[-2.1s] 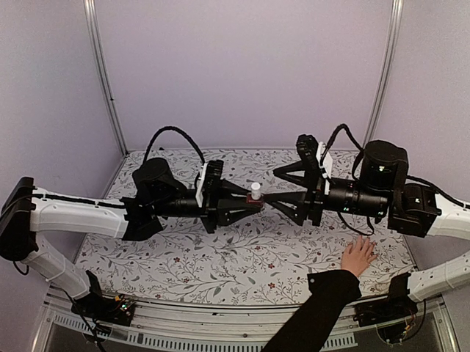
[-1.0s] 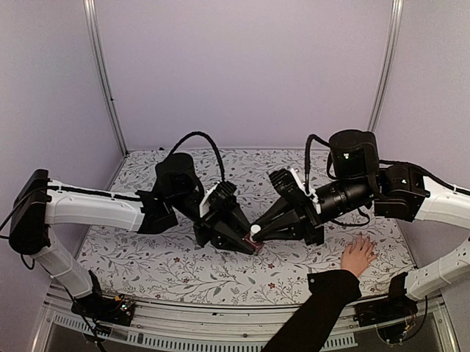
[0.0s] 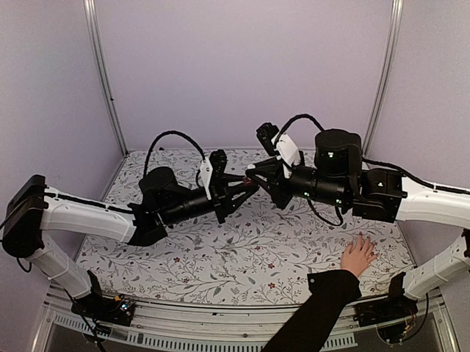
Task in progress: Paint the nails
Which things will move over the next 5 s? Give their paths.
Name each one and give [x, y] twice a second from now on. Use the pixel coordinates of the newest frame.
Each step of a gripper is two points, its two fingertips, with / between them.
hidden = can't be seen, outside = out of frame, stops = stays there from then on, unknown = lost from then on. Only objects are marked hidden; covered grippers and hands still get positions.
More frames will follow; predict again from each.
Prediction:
red nail polish bottle with white cap: [250, 177] [257, 178] [263, 186] [259, 222] [258, 235] [258, 221] [258, 205] [257, 182] [259, 178] [257, 190] [257, 207]
robot's left gripper: [254, 181]/[257, 187] [257, 175]/[262, 180] [265, 183]/[268, 189] [262, 224]/[260, 232] [262, 243]/[256, 249] [263, 235]/[258, 242] [262, 209]/[261, 217] [261, 186]/[265, 192] [261, 180]/[267, 185] [259, 186]/[261, 193] [264, 221]/[260, 228]
robot's right gripper: [247, 173]/[250, 171] [253, 167]/[256, 165] [257, 179]/[273, 164] [266, 223]/[266, 195] [253, 239]/[250, 228] [252, 232]/[251, 227] [251, 204]/[252, 199] [252, 179]/[255, 176] [254, 173]/[258, 171] [258, 186]/[273, 166] [263, 216]/[262, 191]

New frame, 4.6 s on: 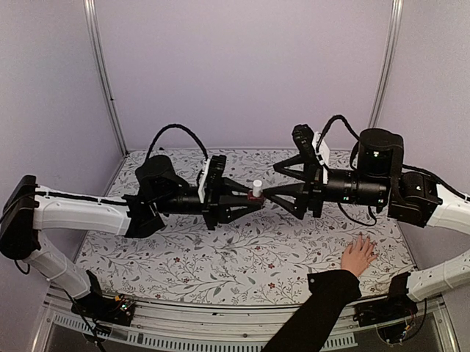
red nail polish bottle with white cap: [256, 194] [258, 212] [259, 213] [259, 195] [260, 185] [261, 191] [264, 195] [265, 192] [263, 183] [261, 178] [260, 178]
robot's left gripper: [260, 196]/[260, 204] [264, 224]/[260, 231] [265, 218]/[262, 225] [263, 193]/[264, 200] [262, 186]/[266, 192] [263, 193]/[264, 200] [268, 198]/[268, 206] [268, 198]/[268, 205] [266, 184]/[269, 189] [263, 181]/[268, 186] [261, 181]/[265, 186]
robot's right gripper: [264, 193]/[274, 168] [257, 220]/[255, 201] [253, 213]/[252, 208] [252, 185]/[254, 182] [255, 178]/[259, 173] [269, 177]/[279, 159] [258, 196]/[260, 187] [258, 194]/[259, 189] [256, 176]/[259, 173] [255, 177]/[263, 171] [261, 178]/[271, 169]

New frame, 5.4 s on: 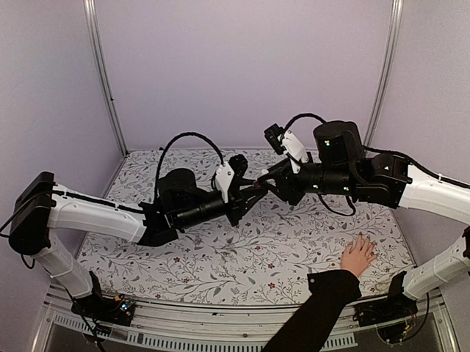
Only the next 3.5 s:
red nail polish bottle with white cap: [260, 180] [265, 180] [272, 189] [257, 208] [250, 217] [247, 220] stops
robot's left gripper: [261, 184]/[265, 189] [260, 184]/[265, 190] [226, 173]/[247, 198] [206, 172]/[228, 192] [202, 172]/[224, 191] [201, 172]/[223, 190] [194, 167]/[217, 176] [159, 165]/[182, 162]
robot's right gripper: [260, 179]/[268, 172] [262, 176]/[265, 174] [273, 182]/[276, 180] [258, 204]/[260, 202] [249, 212]/[251, 210] [245, 217]/[252, 211] [239, 202]/[259, 186] [303, 157]/[325, 150]

